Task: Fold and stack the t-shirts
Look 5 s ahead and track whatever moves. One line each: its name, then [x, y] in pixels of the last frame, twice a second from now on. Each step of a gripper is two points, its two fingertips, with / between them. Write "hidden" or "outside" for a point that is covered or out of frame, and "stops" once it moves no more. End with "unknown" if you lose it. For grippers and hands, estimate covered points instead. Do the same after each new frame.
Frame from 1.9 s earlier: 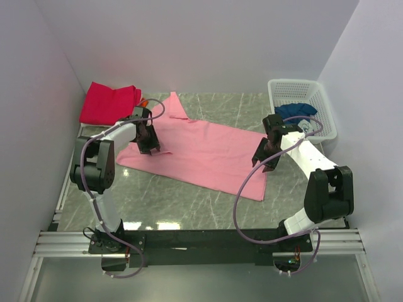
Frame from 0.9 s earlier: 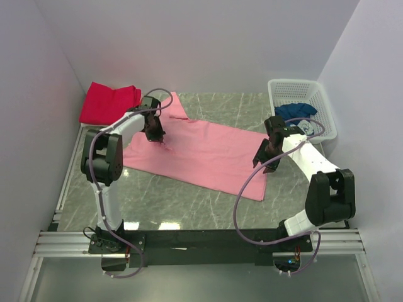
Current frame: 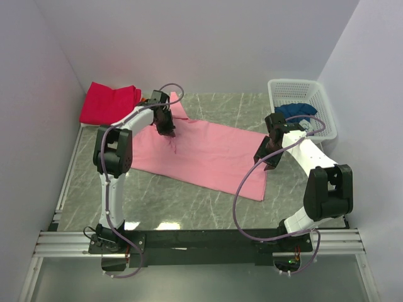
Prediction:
pink t-shirt: [196, 152] [196, 152] [196, 152] [195, 153] [193, 157] [191, 173] [191, 181] stops
robot's left gripper: [175, 136]/[175, 136] [178, 136]/[187, 132] [154, 131]/[165, 125] [148, 147]/[159, 139] [143, 156]/[154, 147] [137, 178]/[148, 167] [133, 185]/[144, 173] [134, 155]/[147, 144] [141, 129]/[154, 121] [147, 123]/[158, 116] [150, 124]/[160, 117]
robot's right gripper: [256, 164]/[265, 169] [257, 168]/[265, 173] [253, 157]/[261, 162] [245, 160]/[251, 163] [246, 167]/[252, 170] [249, 184]/[255, 187] [253, 188]/[260, 192] [261, 161]/[268, 165] [263, 151]/[270, 154] [266, 151]/[272, 154] [268, 152]/[271, 154]

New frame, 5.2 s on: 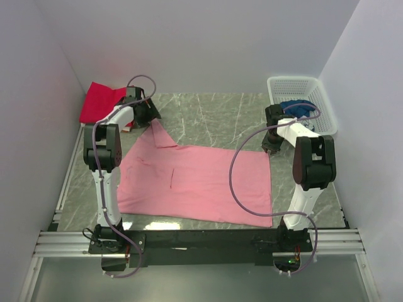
robot's left gripper: [150, 125]/[161, 118] [151, 123]/[162, 116] [152, 122]/[163, 115] [153, 126]/[164, 119] [146, 135]/[158, 127] [145, 144]/[157, 135] [135, 145]/[147, 136] [137, 140]/[149, 131] [139, 127]/[150, 118] [140, 123]/[152, 114] [141, 120]/[152, 113]
robot's right gripper: [268, 152]/[271, 154] [266, 151]/[269, 153] [265, 153]/[270, 155] [263, 147]/[268, 149] [246, 153]/[251, 154] [240, 161]/[245, 162] [233, 161]/[239, 162] [240, 157]/[245, 159] [256, 150]/[261, 151] [257, 151]/[259, 152] [258, 151]/[258, 151]

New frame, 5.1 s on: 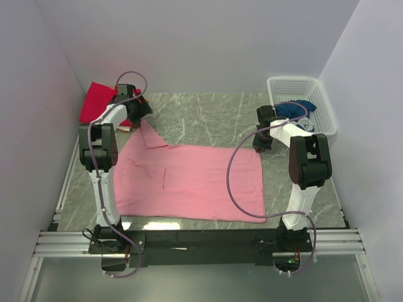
pink t-shirt: [185, 180] [185, 180] [185, 180] [185, 180] [185, 180] [186, 177] [191, 162] [192, 160] [191, 164] [191, 168] [191, 170]
robot's left gripper: [141, 120]/[152, 113] [139, 125]/[149, 119] [139, 121]/[147, 117] [141, 124]/[148, 120] [143, 125]/[144, 124] [146, 119]/[146, 119] [152, 97]/[152, 97] [145, 122]/[145, 122] [141, 133]/[141, 133] [133, 132]/[133, 132] [134, 145]/[134, 145]
robot's right gripper: [258, 151]/[258, 151] [258, 151]/[258, 151] [258, 151]/[258, 151] [258, 151]/[258, 151] [258, 151]/[258, 151] [260, 149]/[260, 149] [265, 133]/[265, 133] [267, 140]/[267, 140] [268, 151]/[268, 151] [270, 158]/[270, 158] [269, 168]/[269, 168]

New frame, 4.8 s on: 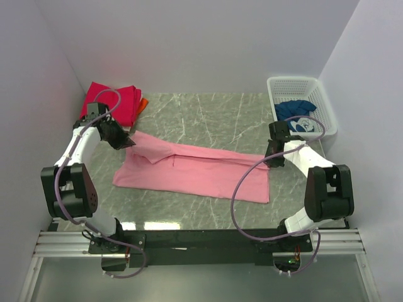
pink t-shirt: [191, 170] [191, 171] [191, 171] [191, 171] [191, 171] [191, 171] [202, 171] [210, 172] stops
robot's left gripper: [135, 144]/[135, 144] [129, 155]/[134, 150] [128, 157]/[137, 151] [142, 162]/[154, 157] [144, 169]/[158, 166] [146, 174]/[158, 171] [161, 173]/[169, 172] [155, 158]/[170, 156] [146, 166]/[160, 162] [152, 173]/[163, 169] [159, 165]/[159, 165]
robot's right gripper: [269, 166]/[269, 166] [265, 168]/[271, 170] [256, 162]/[262, 164] [254, 169]/[260, 171] [251, 170]/[257, 172] [248, 171]/[253, 173] [260, 172]/[265, 174] [268, 172]/[274, 175] [220, 164]/[225, 165] [202, 170]/[208, 170] [198, 168]/[203, 169]

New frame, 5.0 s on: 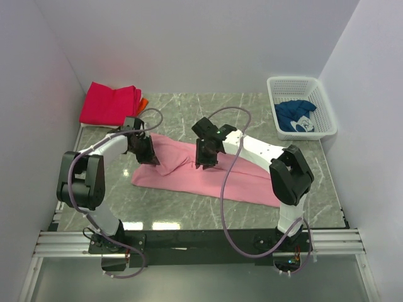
robot's left gripper: [159, 163]/[159, 163] [158, 155]/[158, 155] [159, 147]/[159, 147] [158, 144]/[158, 144] [157, 145]/[157, 145] [157, 145]/[157, 145] [157, 145]/[157, 145] [157, 145]/[157, 145] [157, 145]/[157, 145] [156, 145]/[156, 145] [153, 148]/[153, 148]
robot's right gripper: [197, 168]/[202, 168] [177, 167]/[183, 168] [170, 163]/[175, 164] [168, 162]/[174, 163] [168, 168]/[174, 168] [173, 168]/[173, 168] [171, 169]/[174, 168] [170, 169]/[173, 168] [169, 170]/[174, 169] [172, 169]/[173, 168] [174, 164]/[174, 164]

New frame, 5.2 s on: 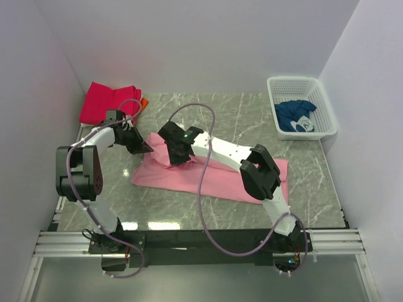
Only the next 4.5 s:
robot's left gripper: [152, 150]/[152, 150] [151, 164]/[151, 164] [149, 171]/[149, 171] [143, 179]/[150, 172] [144, 142]/[152, 134] [151, 139]/[156, 133] [151, 135]/[151, 135] [151, 130]/[153, 128] [147, 124]/[157, 116] [162, 143]/[173, 136]
robot's right gripper: [176, 165]/[176, 165] [185, 174]/[186, 174] [187, 179]/[187, 179] [185, 182]/[191, 180] [214, 157]/[222, 157] [241, 158]/[248, 160] [243, 161]/[249, 163] [243, 160]/[249, 163] [244, 157]/[251, 159] [243, 164]/[250, 165]

